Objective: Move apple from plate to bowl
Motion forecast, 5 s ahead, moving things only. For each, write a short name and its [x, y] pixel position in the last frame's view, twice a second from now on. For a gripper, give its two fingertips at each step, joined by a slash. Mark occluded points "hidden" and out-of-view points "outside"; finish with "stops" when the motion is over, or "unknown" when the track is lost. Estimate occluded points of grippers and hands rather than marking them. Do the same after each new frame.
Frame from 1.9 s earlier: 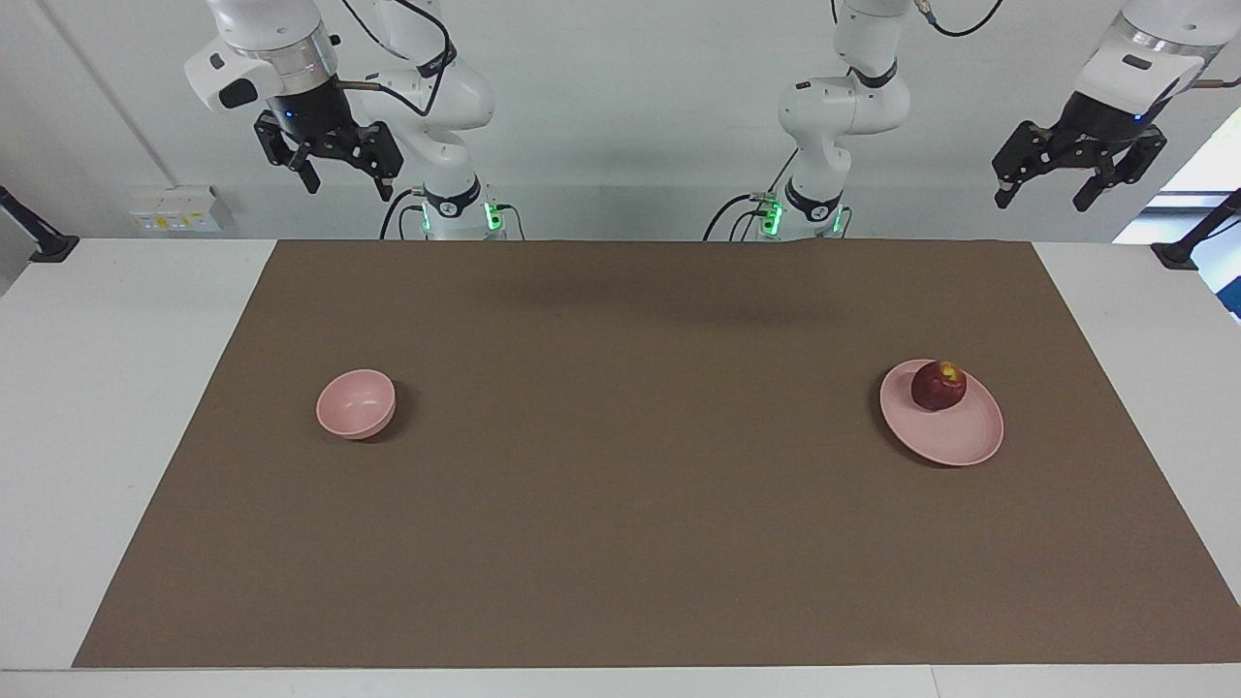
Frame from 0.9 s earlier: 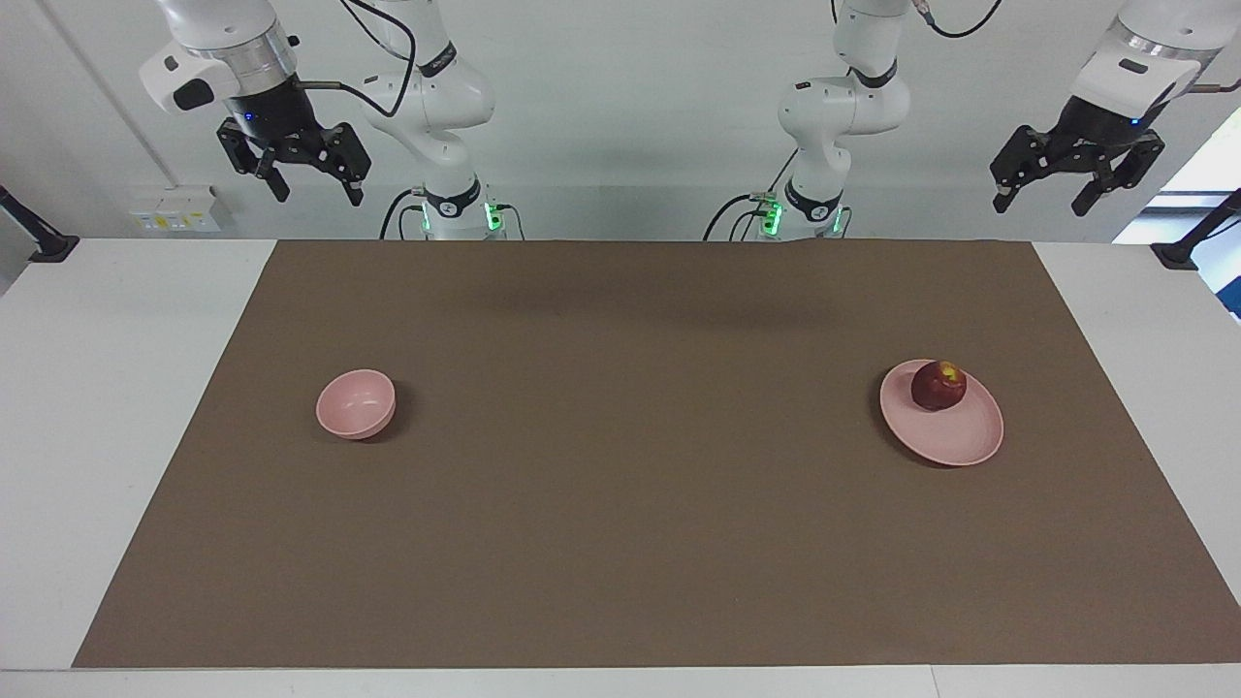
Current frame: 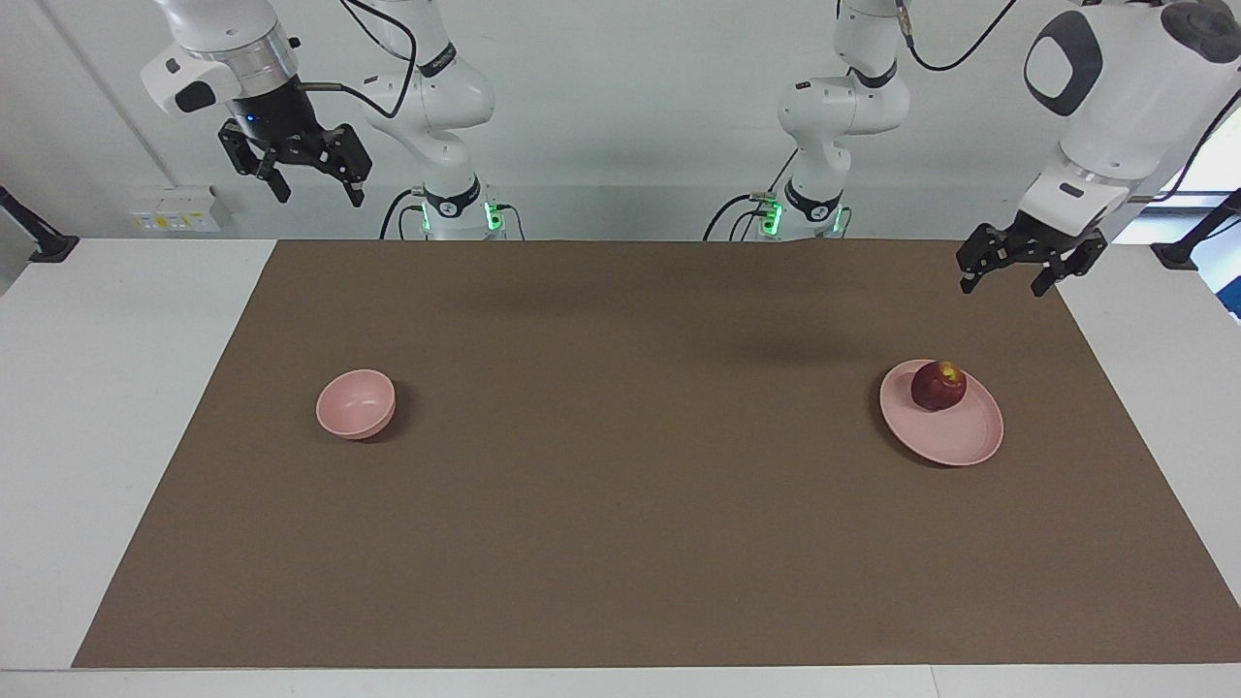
dark red apple: [938, 386] [938, 386] [938, 386] [938, 386] [940, 386] [947, 385] [926, 367] [824, 335] [704, 308] [633, 283] [613, 270]
robot's left gripper: [968, 290]/[1034, 293] [954, 334]/[1014, 336] [935, 365]/[991, 368] [925, 381]/[978, 383] [917, 389]/[967, 390] [922, 393]/[964, 394] [922, 367]/[969, 372] [803, 331]/[842, 346] [689, 302]/[721, 327] [607, 264]/[635, 295] [605, 259]/[628, 291]
robot's right gripper: [286, 196]/[355, 200] [284, 197]/[353, 201] [284, 197]/[352, 202] [285, 197]/[353, 202] [285, 198]/[353, 202] [285, 198]/[353, 202] [292, 200]/[360, 200] [310, 207]/[376, 198] [354, 253]/[410, 235] [385, 281]/[440, 245] [403, 294]/[451, 246]

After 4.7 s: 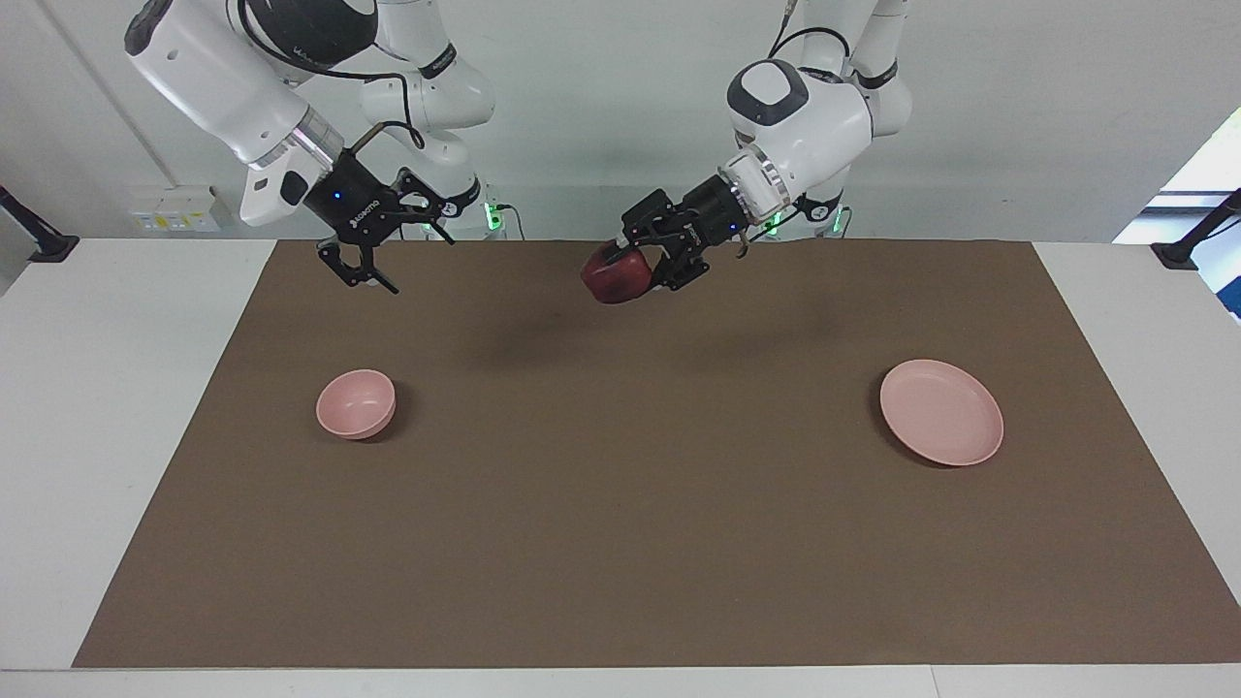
dark red apple: [617, 273] [609, 267] [601, 259] [598, 252] [603, 252] [601, 245] [593, 240] stops
robot's left gripper: [605, 261]/[630, 292] [603, 256]/[625, 289] [591, 247]/[613, 280] [585, 237]/[605, 271] [595, 241]/[614, 274] [593, 233]/[612, 269] [584, 225]/[603, 262] [579, 218]/[599, 257] [578, 217]/[598, 256] [561, 196]/[589, 244] [560, 196]/[589, 244]
robot's right gripper: [397, 287]/[448, 243] [428, 300]/[471, 246] [477, 306]/[507, 248] [525, 306]/[552, 249] [542, 296]/[565, 241] [561, 284]/[582, 231] [561, 274]/[582, 222] [577, 267]/[595, 222] stops

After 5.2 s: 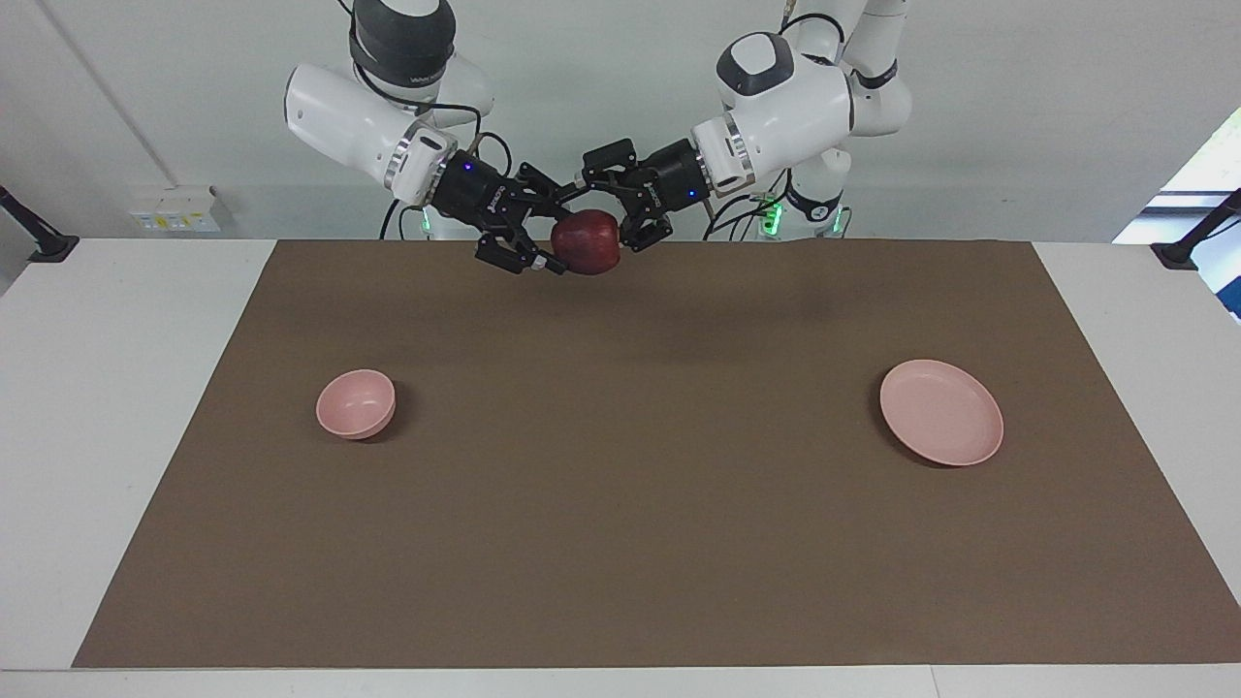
dark red apple: [586, 242] [543, 251] [488, 269] [422, 293] [363, 309] [330, 340] [336, 366] [344, 384] [354, 395] stops
robot's left gripper: [560, 196]/[590, 244] [562, 203]/[595, 248] [605, 254]/[645, 289] [713, 308]/[763, 330] [803, 332]/[861, 344] [910, 303]/[977, 308] [968, 202]/[1044, 208] [977, 200]/[1053, 207] [963, 170]/[1040, 178] [971, 169]/[1046, 176] [976, 169]/[1051, 174]
robot's right gripper: [567, 267]/[584, 230] [527, 275]/[544, 237] [467, 290]/[487, 252] [385, 309]/[414, 275] [332, 317]/[365, 288] [297, 345]/[331, 317] [303, 373]/[337, 345] [307, 392]/[340, 363] [331, 401]/[363, 373] [324, 401]/[356, 374] [321, 405]/[353, 377]

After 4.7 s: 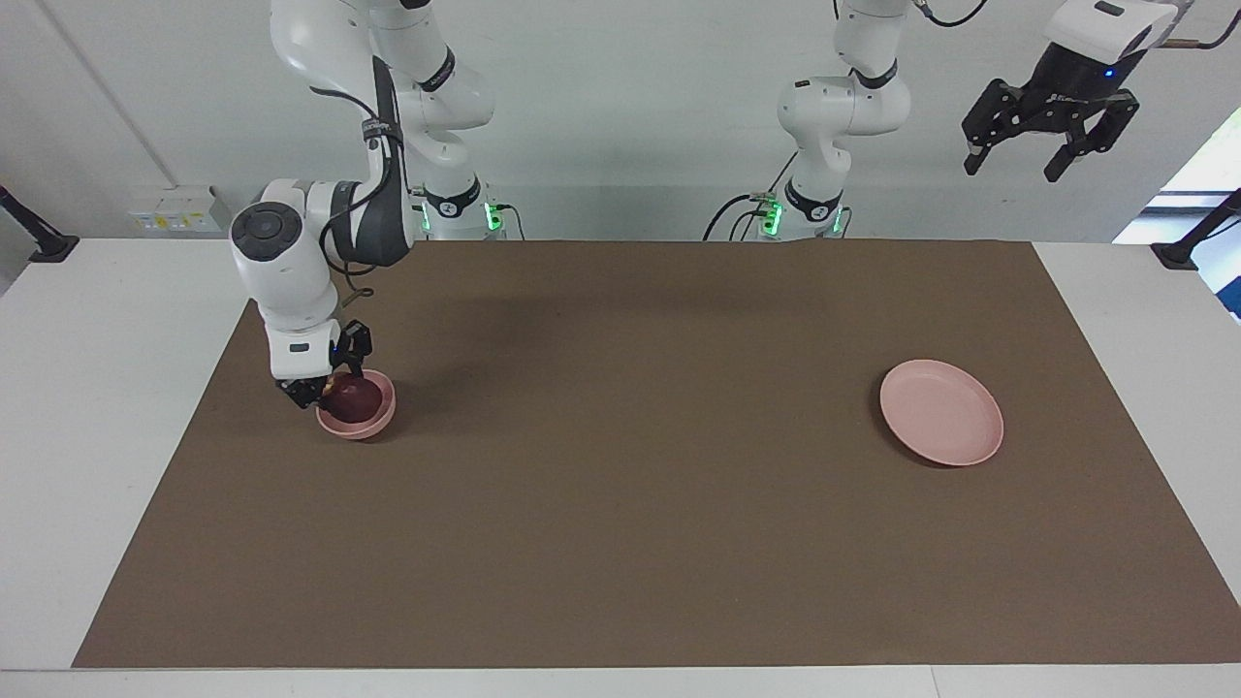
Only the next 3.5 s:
robot's right gripper: [321, 404]/[353, 376] [317, 407]/[357, 372] [307, 408]/[354, 371] [284, 395]/[345, 366] [325, 340]/[393, 335] [312, 253]/[380, 255] [266, 187]/[337, 191] [258, 185]/[331, 187]

